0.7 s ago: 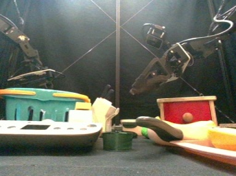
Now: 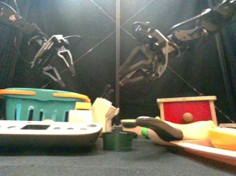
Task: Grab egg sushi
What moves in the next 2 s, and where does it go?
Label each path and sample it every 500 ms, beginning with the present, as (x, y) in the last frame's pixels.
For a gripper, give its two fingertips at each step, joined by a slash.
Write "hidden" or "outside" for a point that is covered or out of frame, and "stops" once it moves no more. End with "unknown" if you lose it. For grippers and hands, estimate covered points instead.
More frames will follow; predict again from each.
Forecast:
left gripper: (63, 86)/(74, 75) (59, 84)/(66, 73) (54, 81)/(58, 70) (52, 82)/(54, 70) (52, 83)/(54, 72)
right gripper: (119, 75)/(121, 85) (104, 86)/(113, 96) (90, 98)/(106, 107) (76, 105)/(102, 116) (70, 118)/(100, 127)

